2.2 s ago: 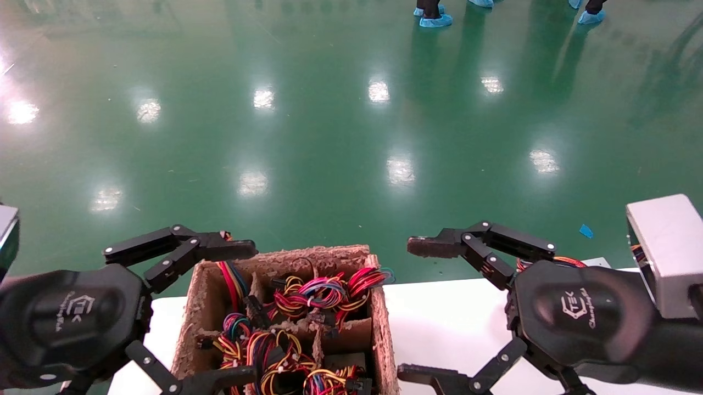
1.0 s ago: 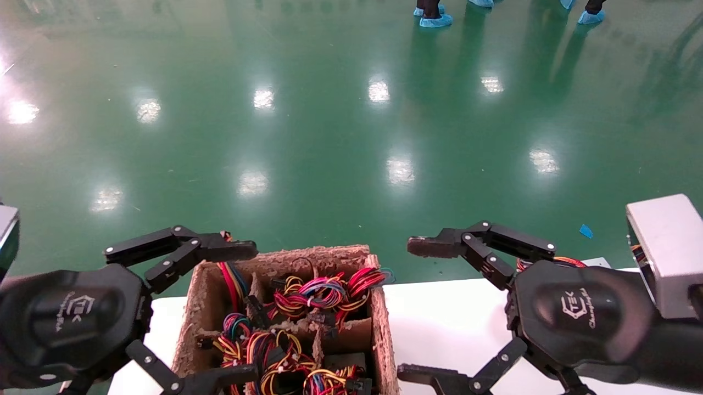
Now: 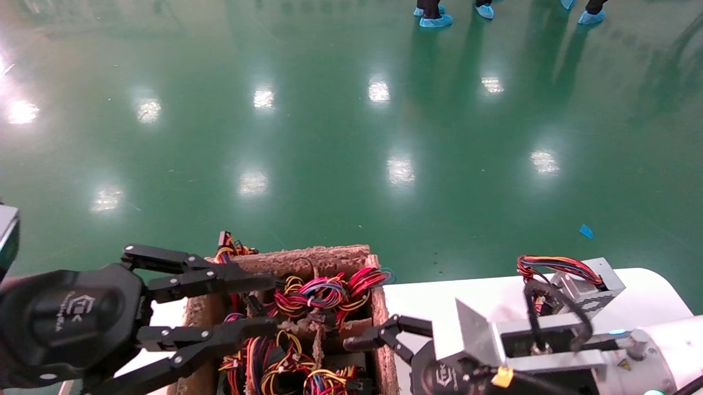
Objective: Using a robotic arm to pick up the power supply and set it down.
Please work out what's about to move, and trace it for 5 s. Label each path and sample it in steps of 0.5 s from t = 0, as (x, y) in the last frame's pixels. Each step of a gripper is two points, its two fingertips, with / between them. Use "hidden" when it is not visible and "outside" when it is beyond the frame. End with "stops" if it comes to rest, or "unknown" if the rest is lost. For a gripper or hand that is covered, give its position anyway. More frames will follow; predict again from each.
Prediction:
grey power supply with coloured cables: (345, 384) (345, 384) (345, 384) (345, 383) (347, 376) (351, 346) (364, 300) (419, 211) (535, 144) (658, 194) (673, 237)
left gripper: (275, 281)/(277, 325) (275, 290)/(276, 316) (276, 298)/(276, 307) stops
right gripper: (344, 343)/(342, 394) (332, 354)/(331, 390) (321, 364)/(321, 385) (321, 356)/(318, 382) (327, 334)/(323, 356) (348, 264)/(343, 285) (378, 170)/(370, 192) (450, 40)/(438, 55) (612, 0)/(600, 8) outside outside

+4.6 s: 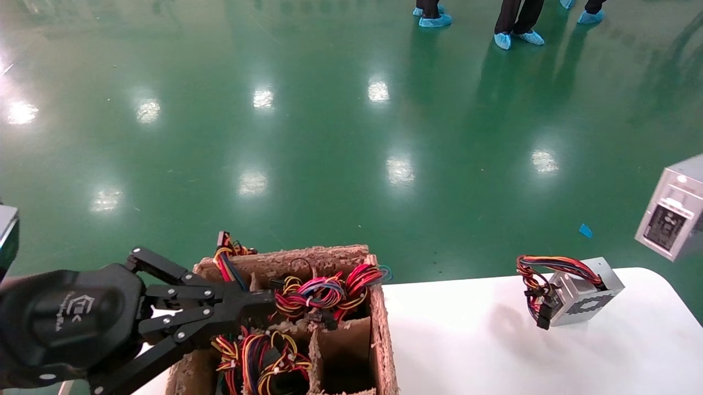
grey power supply with coloured cables: (680, 205) (671, 245) (651, 269) (630, 269) (624, 271) (630, 284) stops
right gripper: outside outside (701, 189)/(693, 199) (679, 190)/(670, 199) (673, 199)/(665, 208) (674, 210)/(665, 218) (668, 220)/(659, 229) (657, 224)/(648, 233) (656, 214)/(635, 224) (657, 201)/(621, 212) (626, 186)/(586, 204)

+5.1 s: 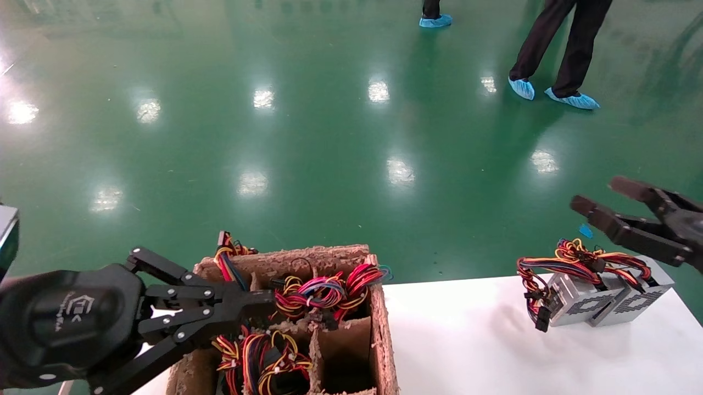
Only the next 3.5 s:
left gripper: (276, 298)/(276, 307) (276, 286)/(278, 318) (268, 263)/(271, 347) (260, 252)/(261, 366) (255, 248)/(256, 374) stops
right gripper: (611, 182)/(572, 203) (544, 174)/(511, 215) (479, 190)/(455, 260) (422, 240)/(410, 356) (401, 253)/(393, 386) (404, 248)/(395, 377) stops

